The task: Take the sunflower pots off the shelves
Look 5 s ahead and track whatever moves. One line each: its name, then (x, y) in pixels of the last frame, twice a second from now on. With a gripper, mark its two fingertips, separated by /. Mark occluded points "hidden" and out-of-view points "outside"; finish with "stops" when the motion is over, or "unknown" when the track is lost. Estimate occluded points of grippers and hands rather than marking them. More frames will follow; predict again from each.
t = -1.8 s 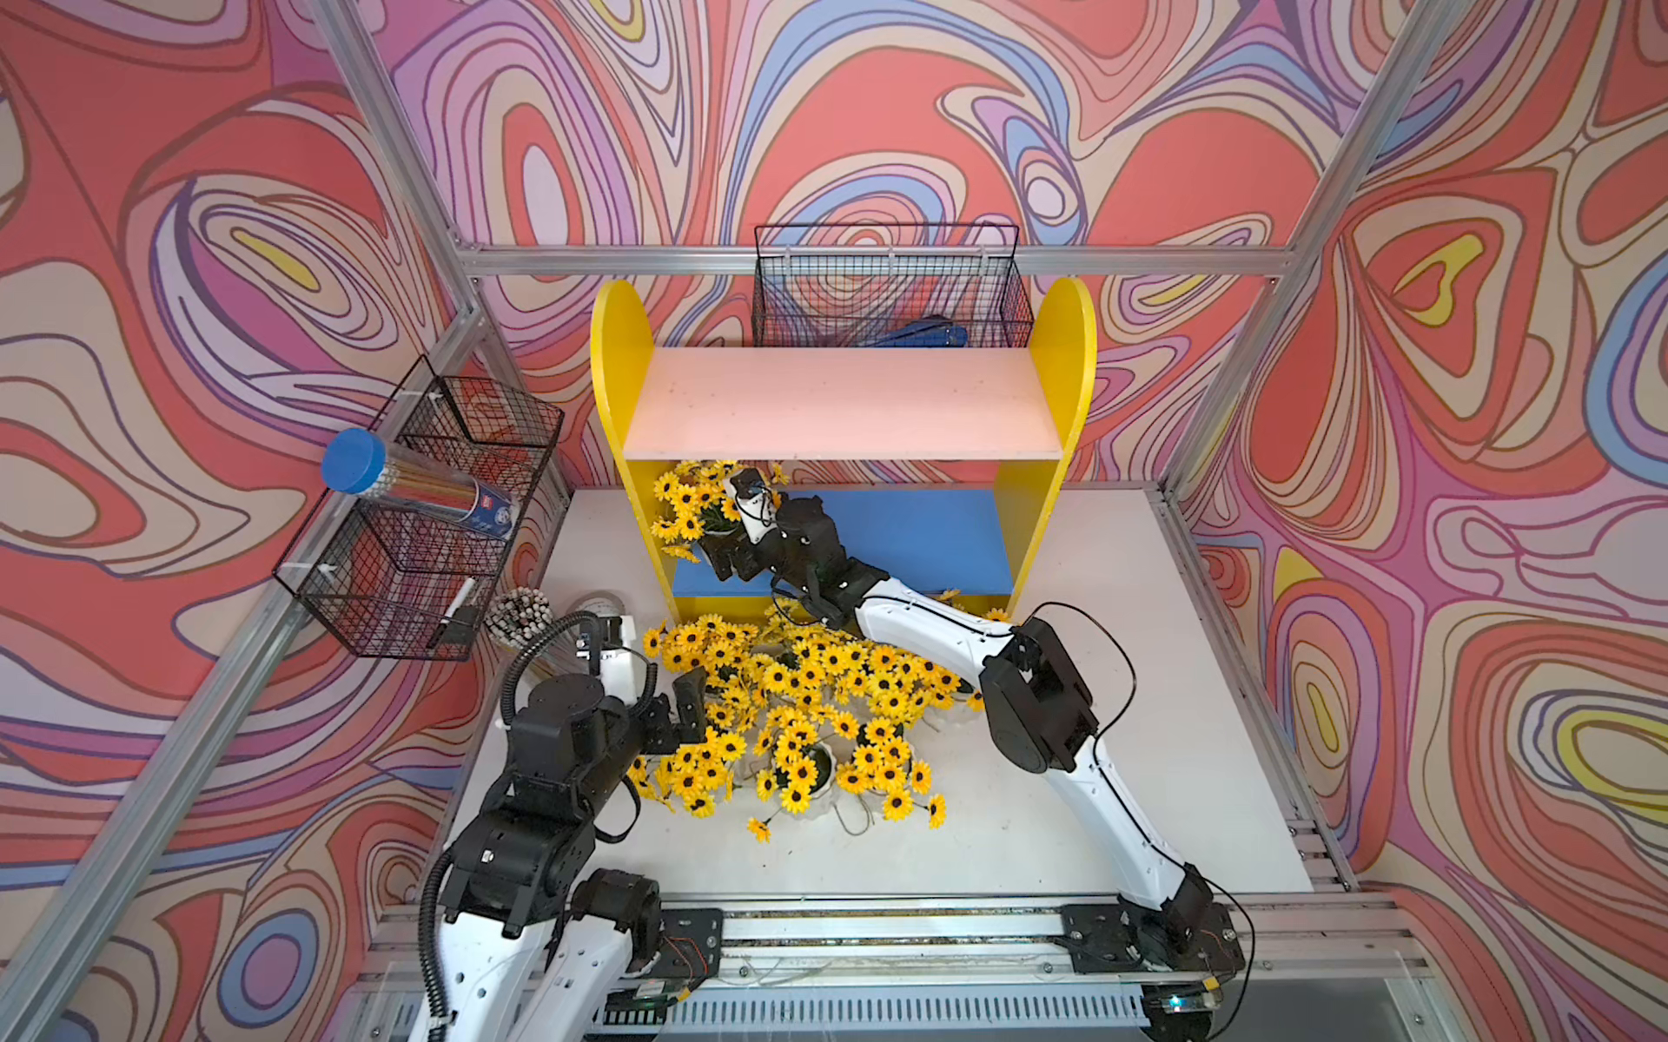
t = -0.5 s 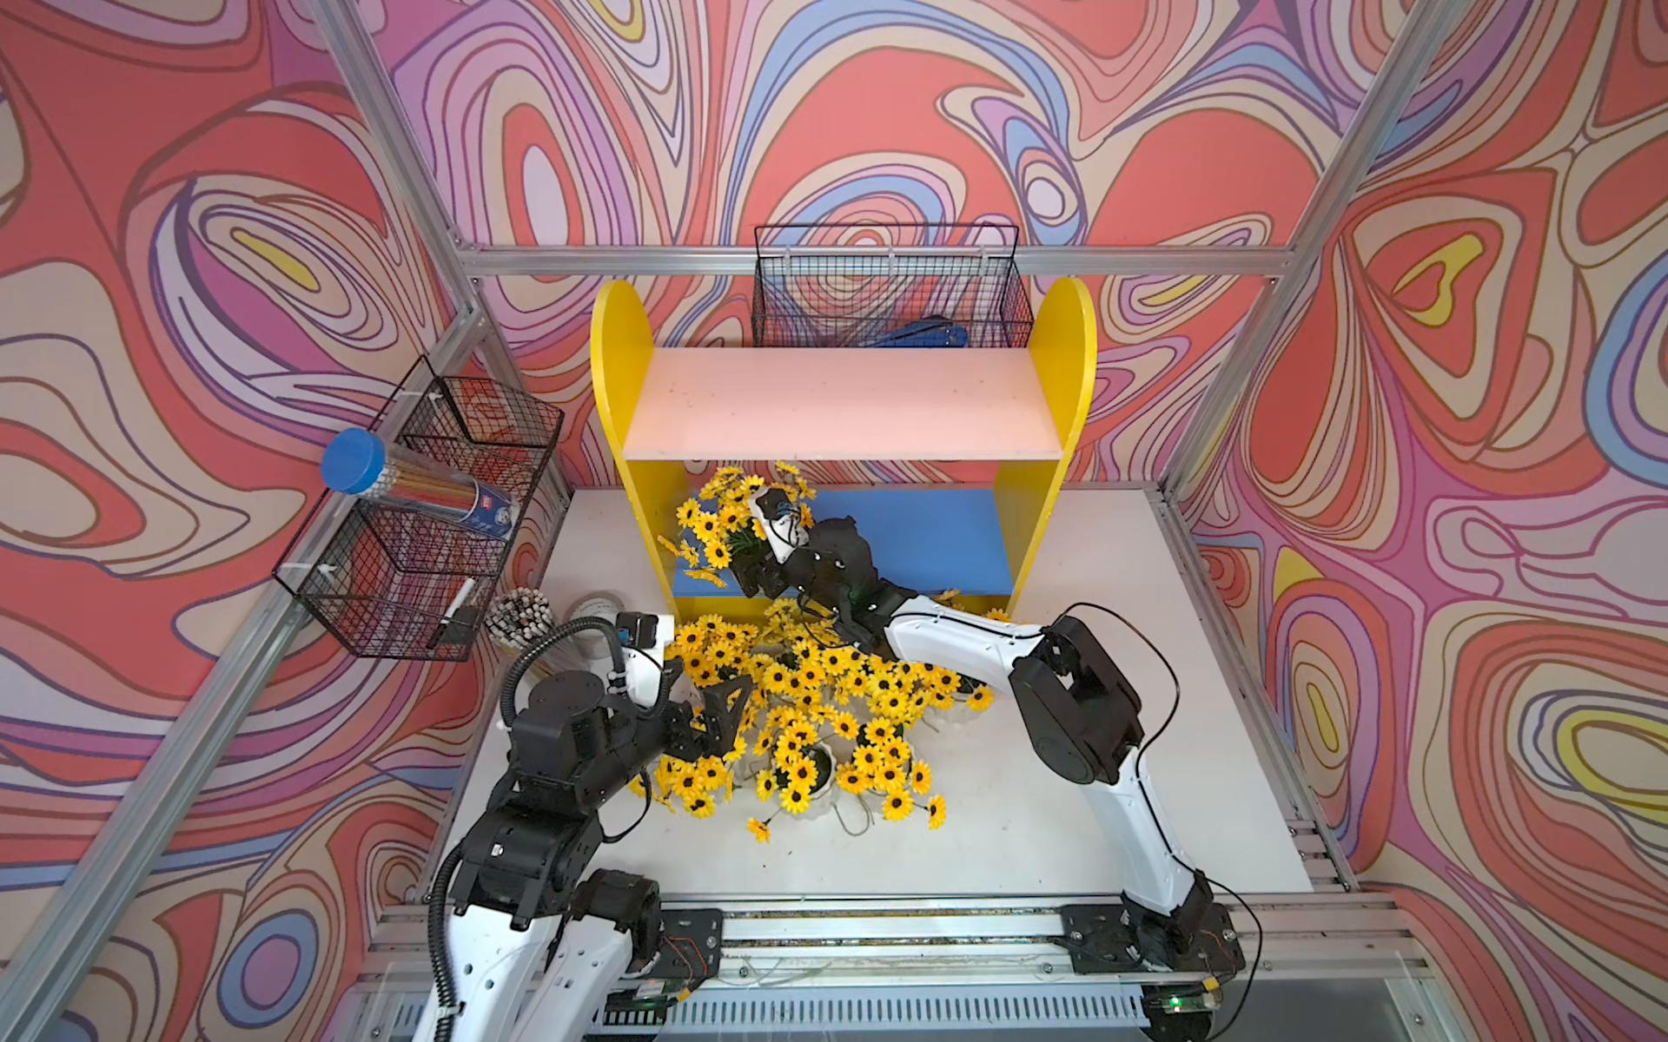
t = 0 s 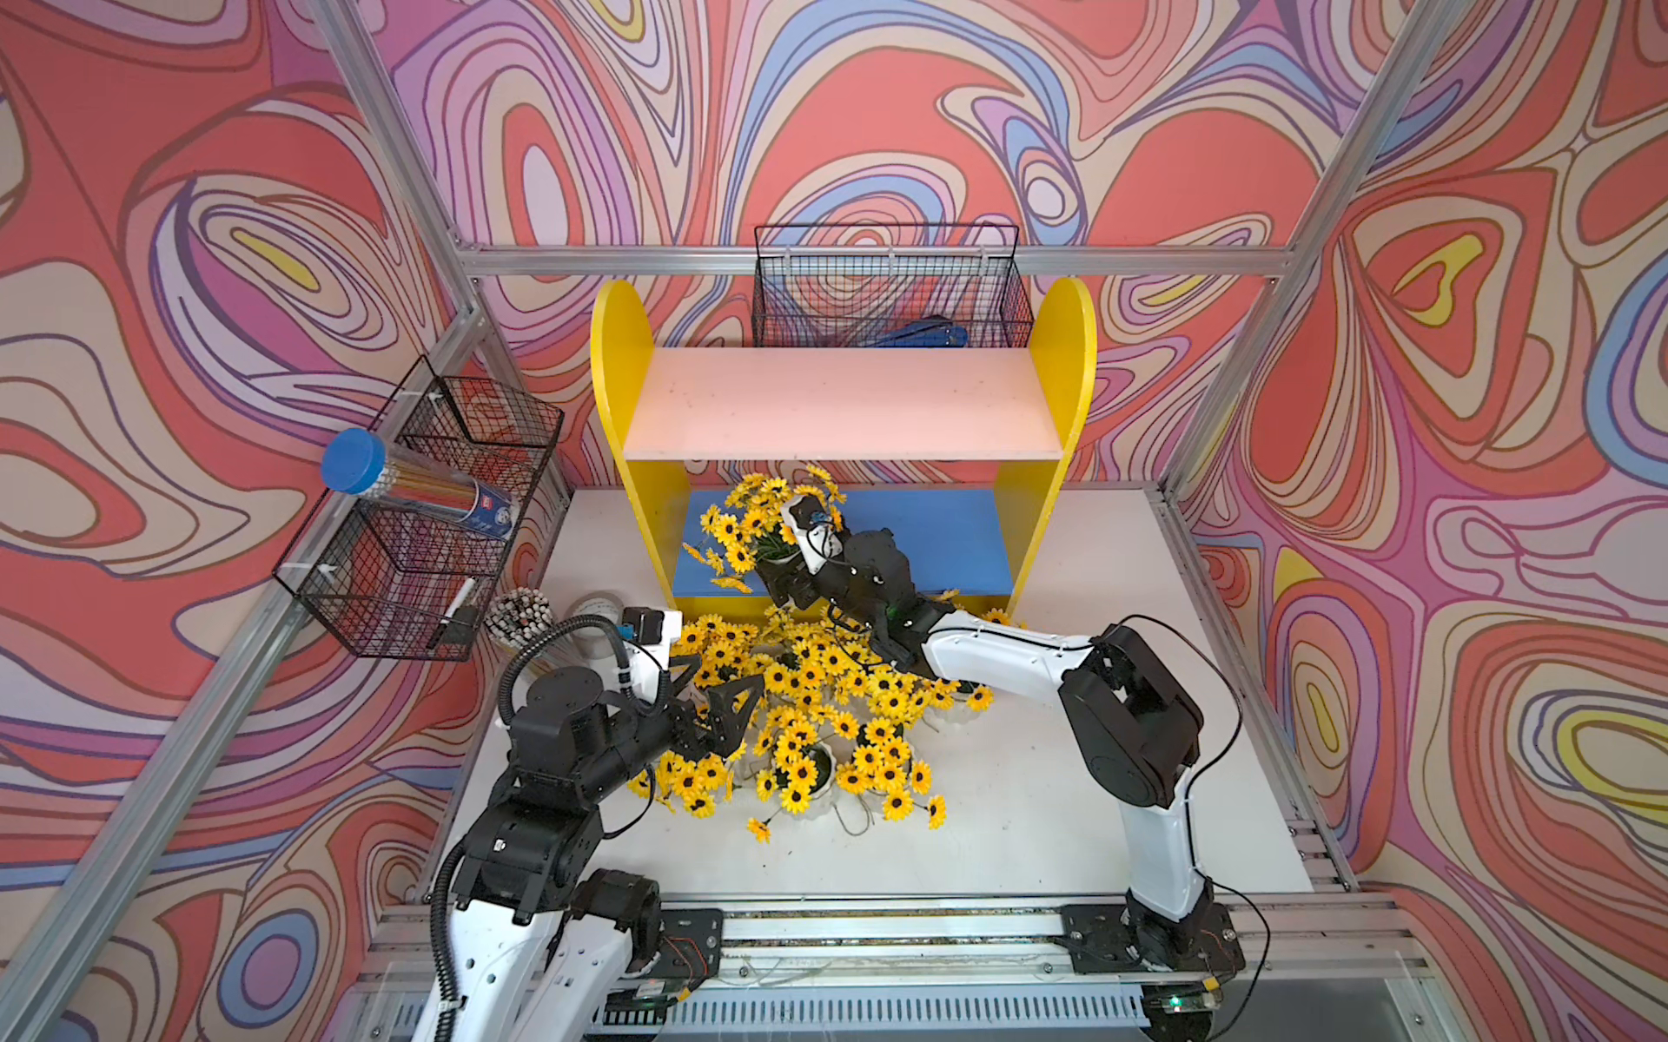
sunflower pot: (766, 529) (784, 524) (802, 525) (821, 528) (842, 531) (873, 563) (976, 625) (989, 670) (977, 713) (996, 737) (1006, 758)
robot's left gripper: (702, 659)/(763, 679) (704, 657)/(764, 677) (708, 654)/(767, 673) (709, 653)/(767, 673) (719, 655)/(774, 676) (743, 659)/(795, 685) (779, 671)/(827, 706) (798, 676)/(849, 717) (788, 676)/(840, 719) stops
robot's right gripper: (751, 554)/(798, 517) (769, 541)/(817, 507) (786, 555)/(835, 520) (793, 550)/(844, 516) (821, 554)/(875, 519) (847, 589)/(903, 551) (944, 648)/(1009, 619) (985, 688)/(1047, 678) (954, 747)/(1013, 730) (955, 752)/(1016, 734) (959, 752)/(1021, 744)

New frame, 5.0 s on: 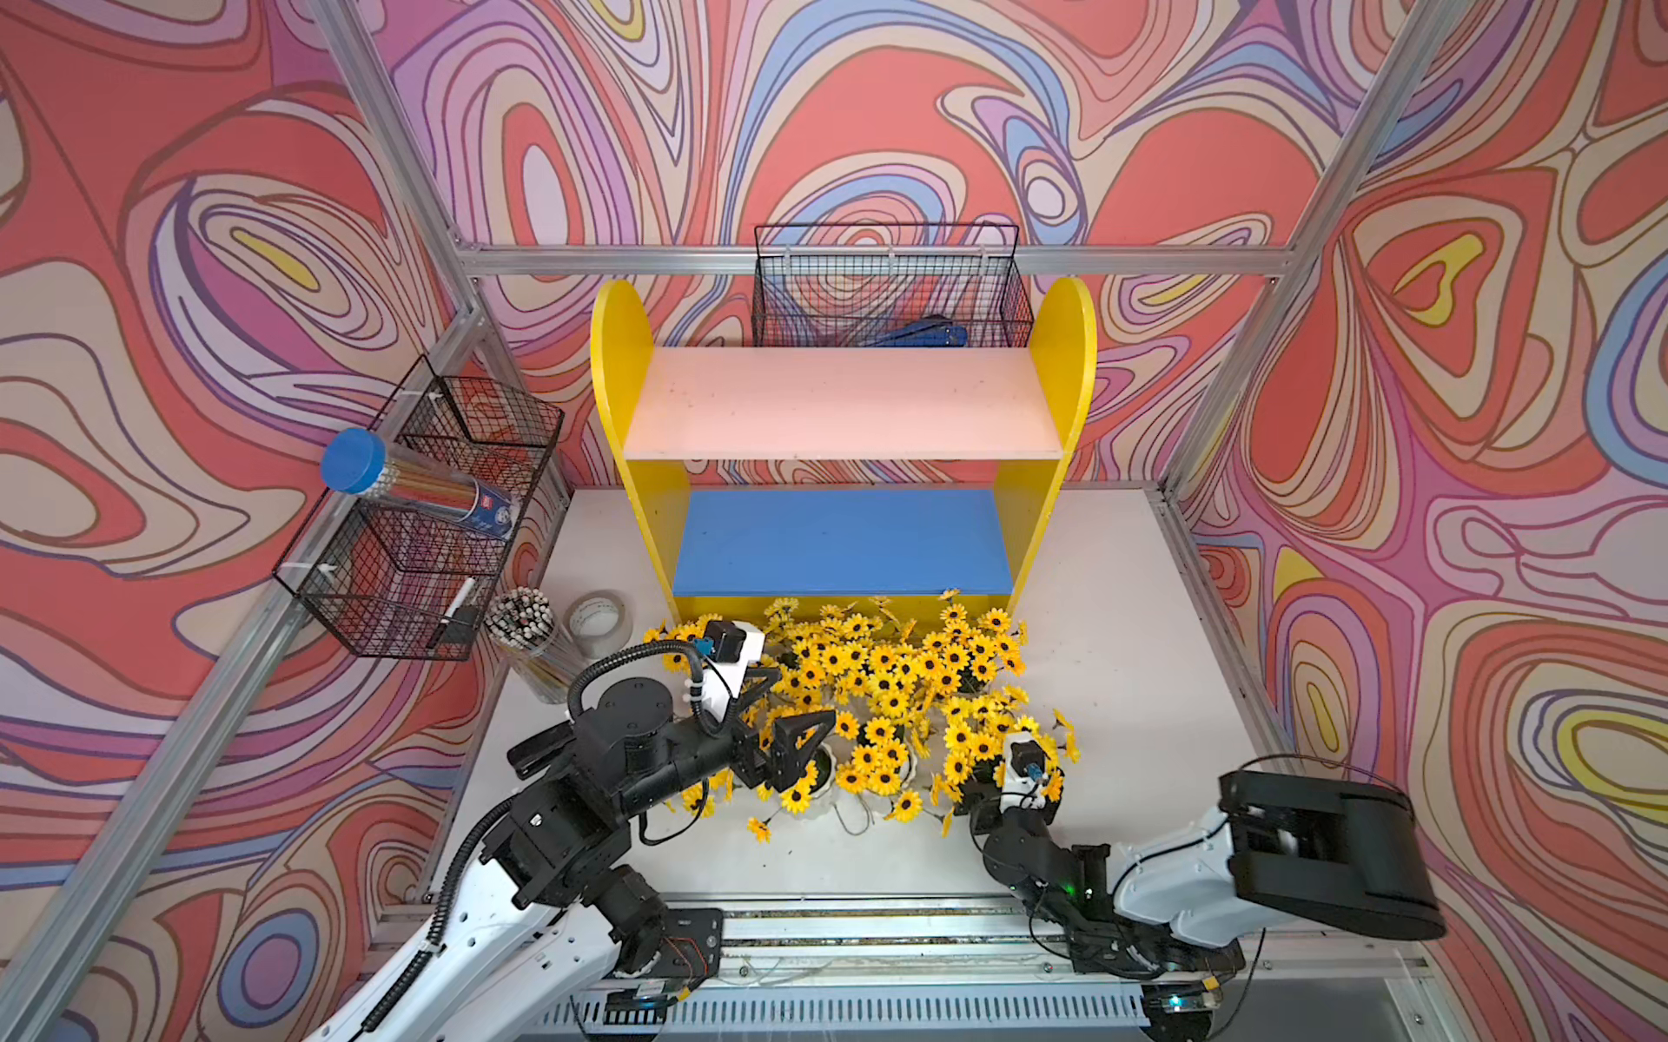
sunflower pot: (1006, 758) (996, 766) (975, 768) stops
robot's left gripper: (781, 674)/(835, 716) (774, 672)/(829, 715) (773, 676)/(829, 718) (769, 682)/(824, 727) (765, 691)/(817, 739) (756, 691)/(809, 741) (701, 661)/(770, 696) (644, 623)/(732, 634) (594, 607)/(675, 598) (572, 628)/(646, 608) (587, 664)/(653, 643)
robot's right gripper: (959, 752)/(1021, 744) (947, 751)/(1009, 746) (925, 756)/(987, 746) (931, 766)/(997, 753) (930, 774)/(997, 759) (938, 768)/(1010, 748) (943, 722)/(1022, 693) (932, 658)/(1022, 632) (1060, 549)/(1146, 558) (1051, 567)/(1128, 574) (1036, 584)/(1106, 590)

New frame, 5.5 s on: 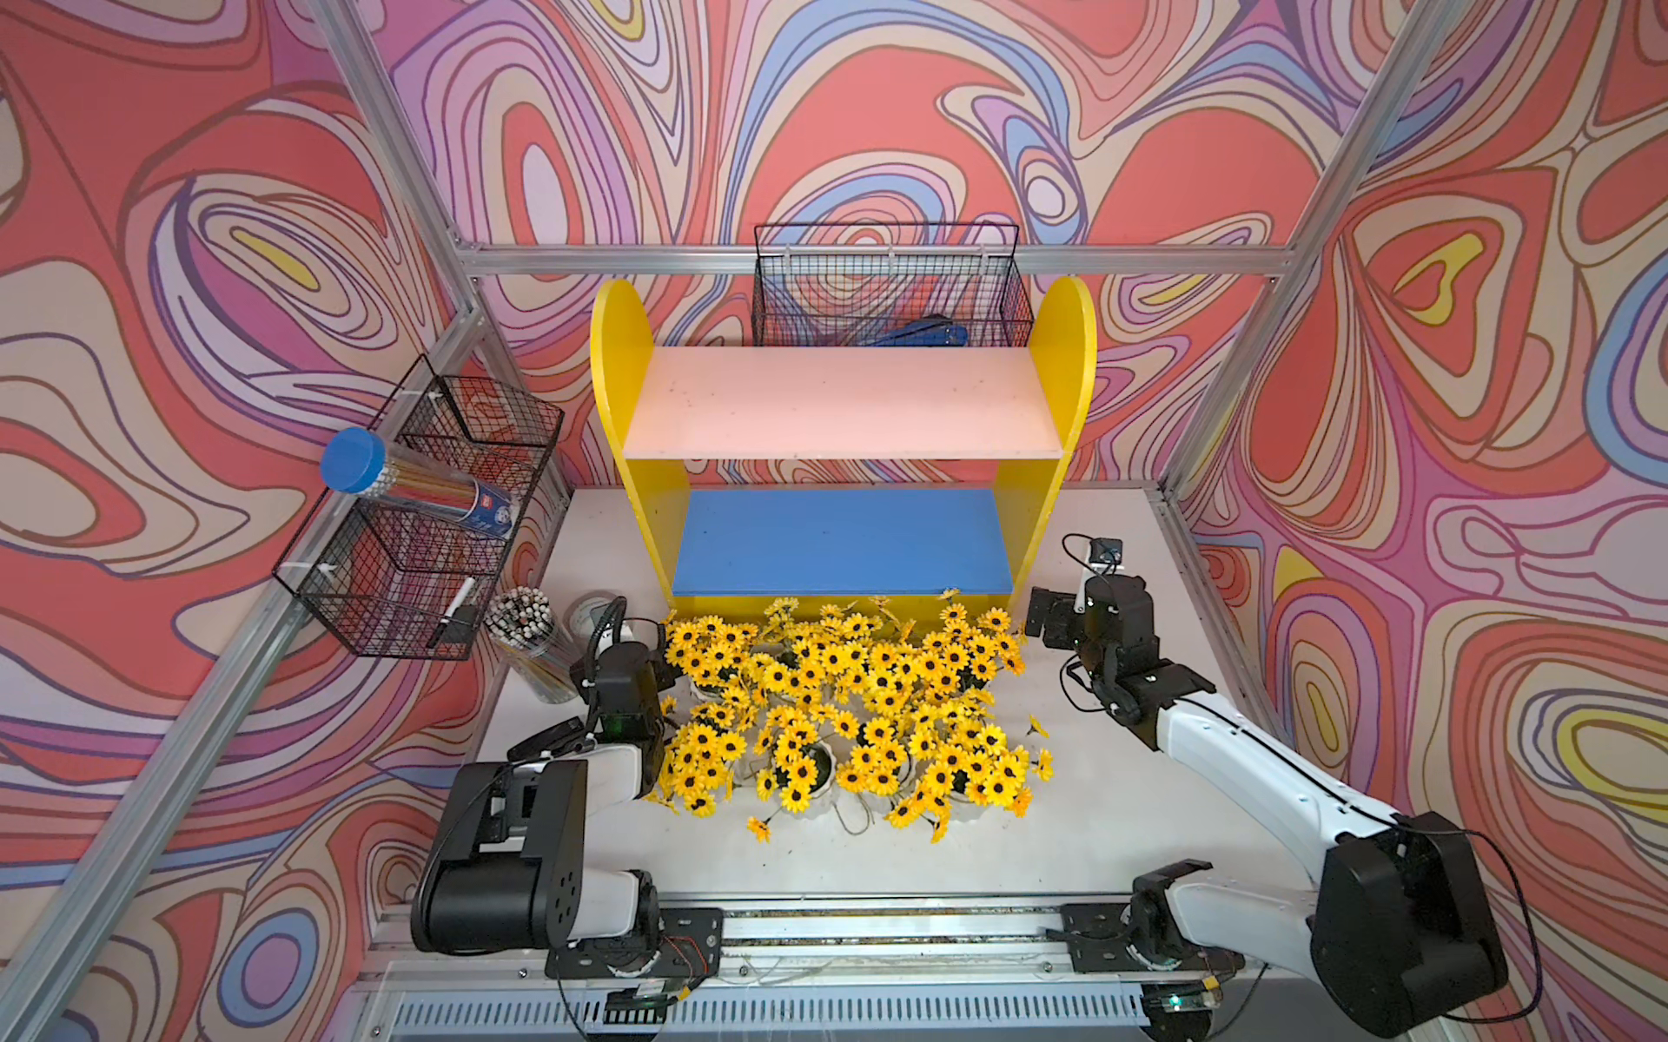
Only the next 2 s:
robot's left gripper: (594, 651)/(659, 629) (608, 645)/(674, 629) (611, 640)/(677, 625) (611, 640)/(677, 625) (636, 620)/(700, 616)
robot's right gripper: (1035, 592)/(1102, 598) (1032, 599)/(1099, 603) (1033, 622)/(1098, 621) (1057, 618)/(1121, 625) (1062, 597)/(1124, 606)

